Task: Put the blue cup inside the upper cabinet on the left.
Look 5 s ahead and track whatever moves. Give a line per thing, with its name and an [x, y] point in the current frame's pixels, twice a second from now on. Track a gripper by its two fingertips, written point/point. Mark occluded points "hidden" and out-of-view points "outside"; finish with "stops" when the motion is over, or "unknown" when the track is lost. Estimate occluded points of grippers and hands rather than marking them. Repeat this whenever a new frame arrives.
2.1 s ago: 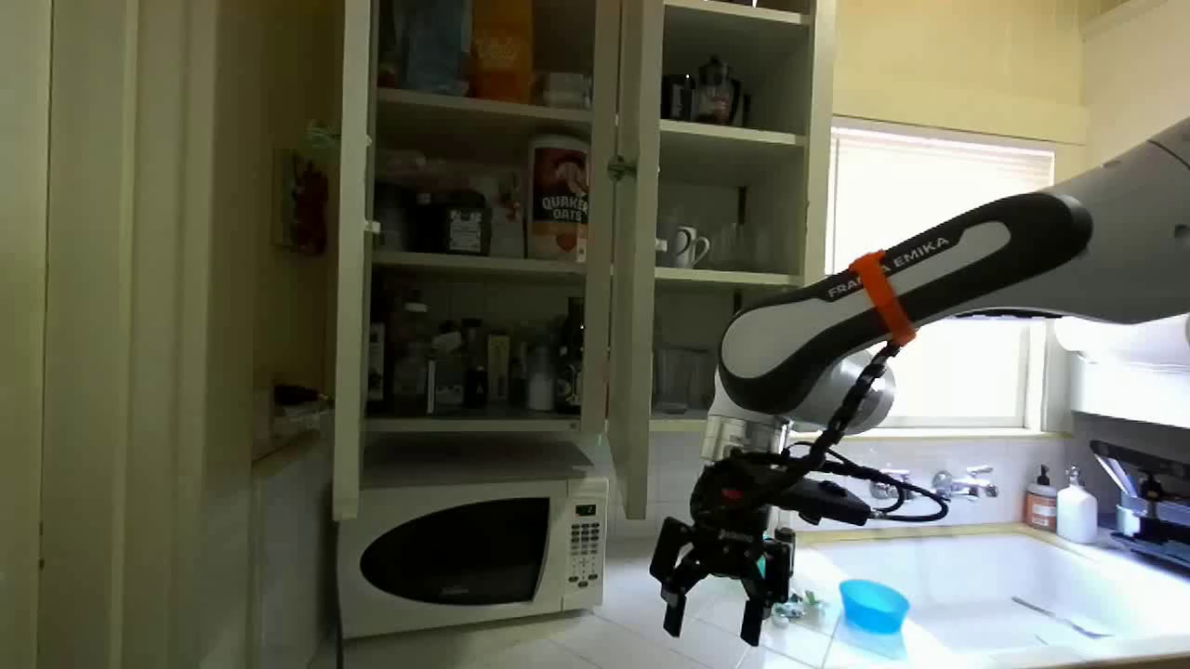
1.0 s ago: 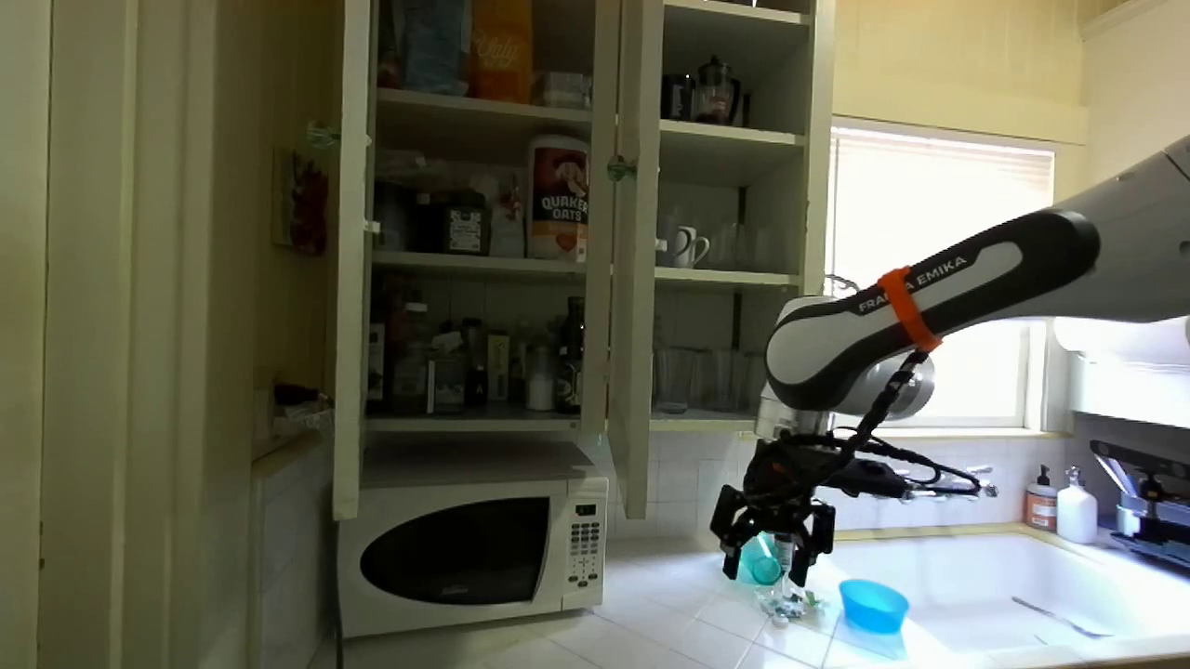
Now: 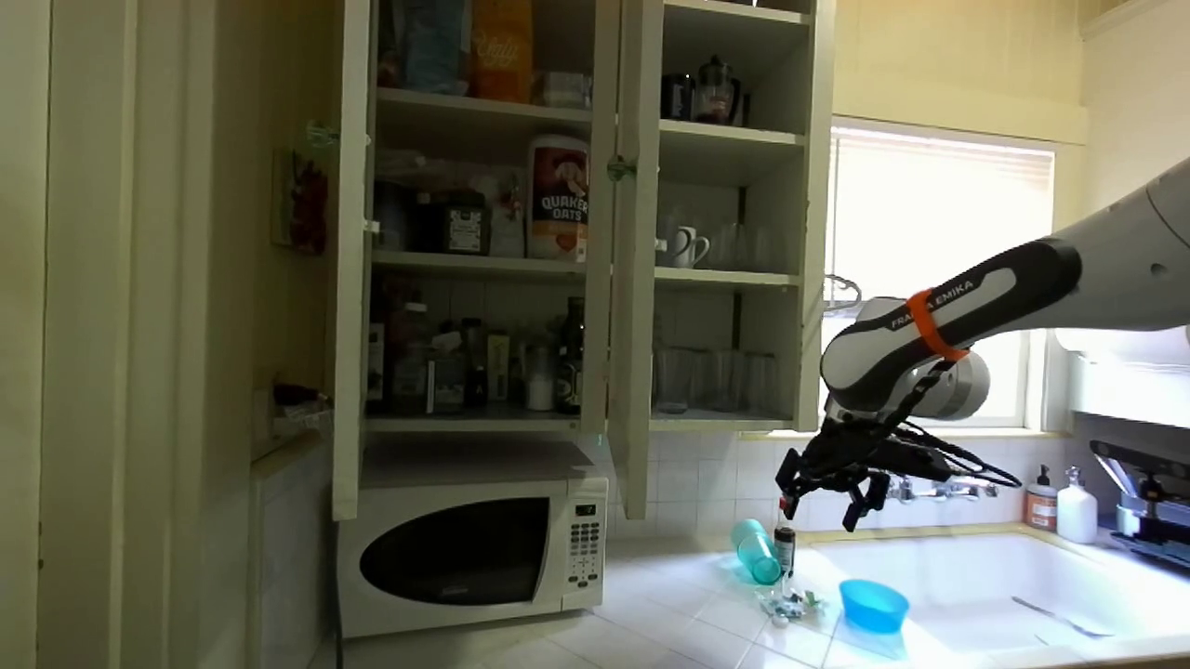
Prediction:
gripper: [846, 527]/[791, 518] [838, 492]/[789, 479] [838, 499]/[792, 489] [824, 529]/[778, 524] [819, 533]/[774, 531] [806, 547]/[763, 550] [796, 537]/[755, 538] [793, 543]/[752, 543] [794, 539]/[754, 541] [792, 539]/[753, 543] [784, 544]/[746, 547]

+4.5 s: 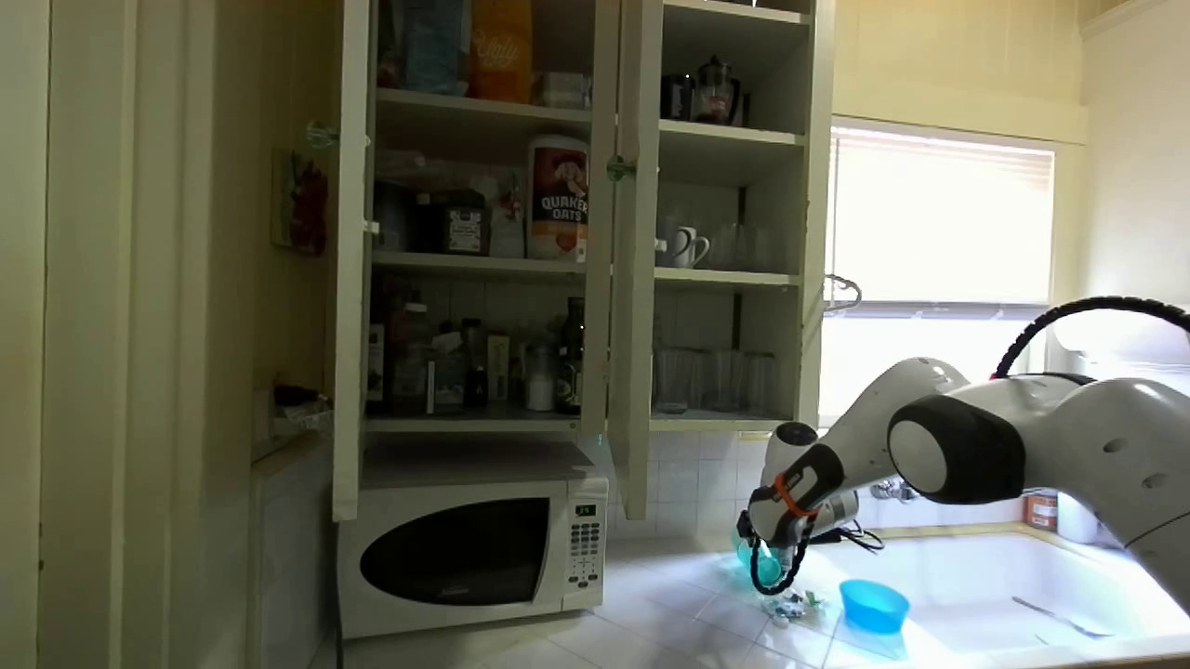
translucent blue-green cup: [757, 552] [757, 552] [757, 552] [757, 552] [755, 552] [746, 553] [737, 554] [732, 546] [741, 540] [751, 527] [761, 510]
gripper: [792, 539]/[753, 542] [785, 544]/[746, 547] [778, 548]/[739, 550] [777, 551]/[738, 551] [777, 558]/[740, 558] [770, 560]/[738, 560] [751, 559]/[720, 560] [746, 559]/[715, 561] [749, 552]/[716, 554] [766, 558]/[730, 561] [798, 553]/[761, 560]

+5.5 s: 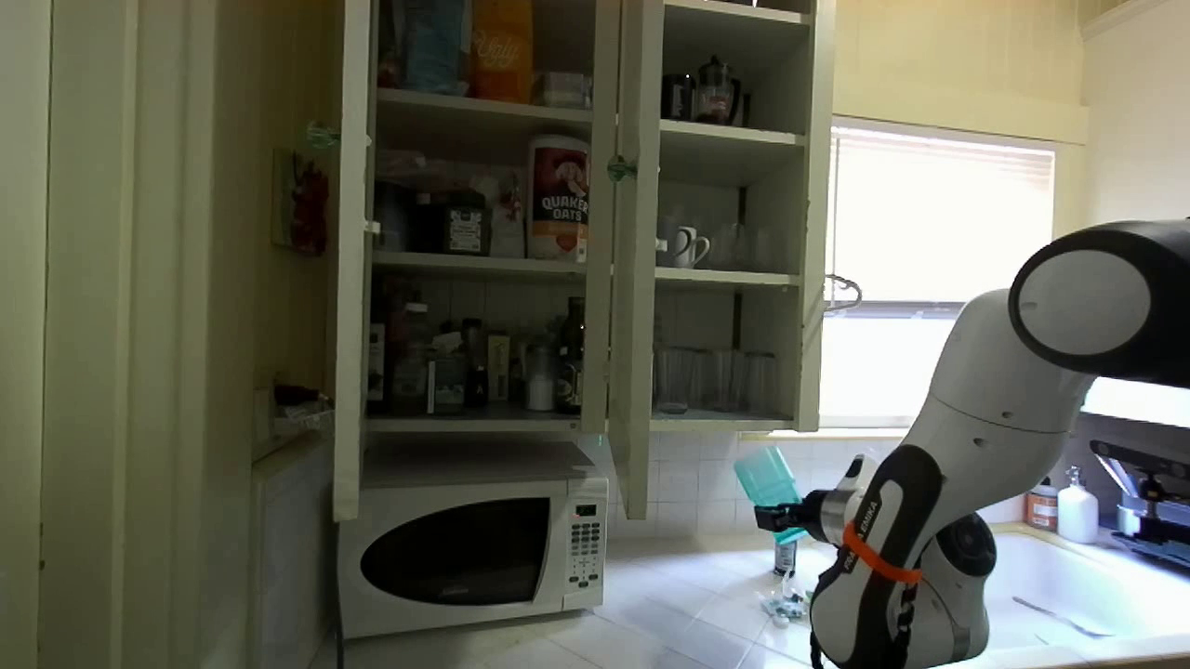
translucent blue-green cup: [772, 492] [782, 426] [769, 381] [761, 379] [747, 370] [732, 361] [724, 367] [722, 370] [721, 371] [719, 375] [713, 379]
gripper: [793, 504]/[757, 513] [801, 436]/[764, 440] [782, 396]/[748, 398] [777, 391]/[743, 394] [761, 372]/[728, 375] [745, 368]/[713, 373] [736, 377]/[704, 381] [737, 380]/[705, 382] [736, 382]/[704, 384] [732, 383]/[701, 386] [728, 388]/[697, 390]

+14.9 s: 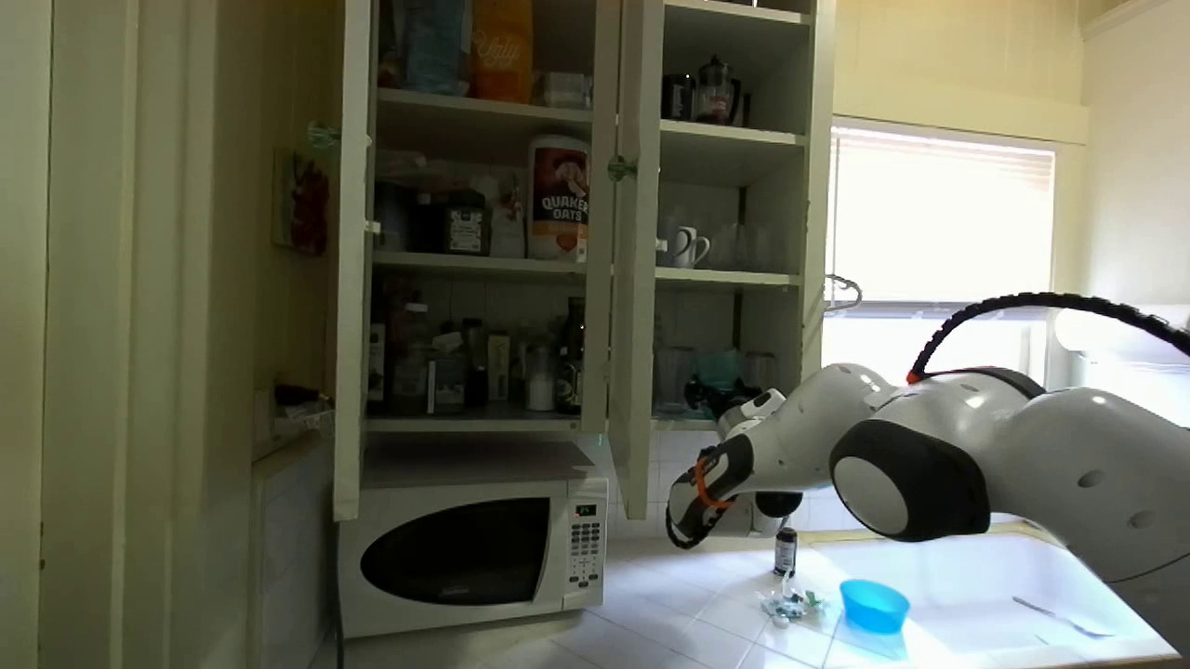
gripper: [733, 379]/[695, 378] [749, 382]/[711, 377] [745, 383]/[710, 376] [743, 383]/[709, 375] [736, 383]/[703, 376] [731, 382]/[697, 377] [728, 396]/[693, 391] [729, 403]/[692, 400] [730, 399]/[692, 397] [734, 393]/[695, 389] [741, 392]/[700, 388]

